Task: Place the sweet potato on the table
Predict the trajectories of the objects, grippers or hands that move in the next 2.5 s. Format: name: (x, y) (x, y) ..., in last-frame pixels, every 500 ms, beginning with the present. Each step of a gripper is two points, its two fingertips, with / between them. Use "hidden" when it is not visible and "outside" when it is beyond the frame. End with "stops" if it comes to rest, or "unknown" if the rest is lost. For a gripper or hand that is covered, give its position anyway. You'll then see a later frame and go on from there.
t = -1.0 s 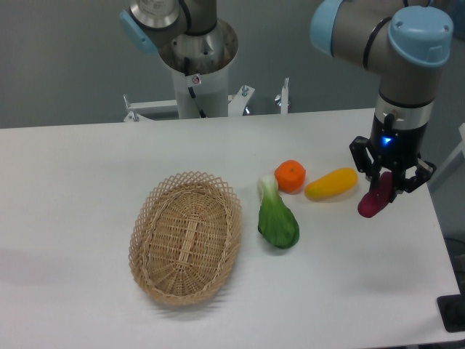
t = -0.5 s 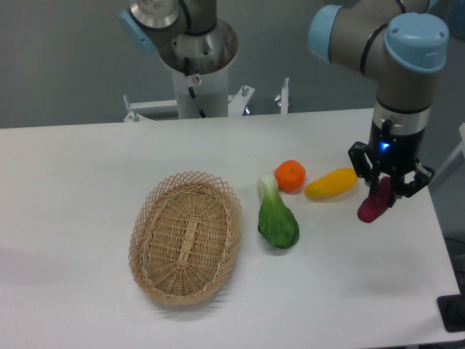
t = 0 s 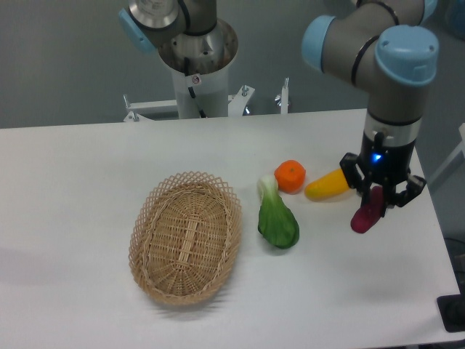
purple sweet potato: (368, 210) (347, 243) (331, 258) (319, 256) (314, 256) (315, 255)
gripper: (381, 209)/(369, 204) (359, 245)/(347, 241) (343, 258)/(333, 254) (329, 253)/(319, 248) (324, 252)/(315, 247) (341, 258)/(308, 237)

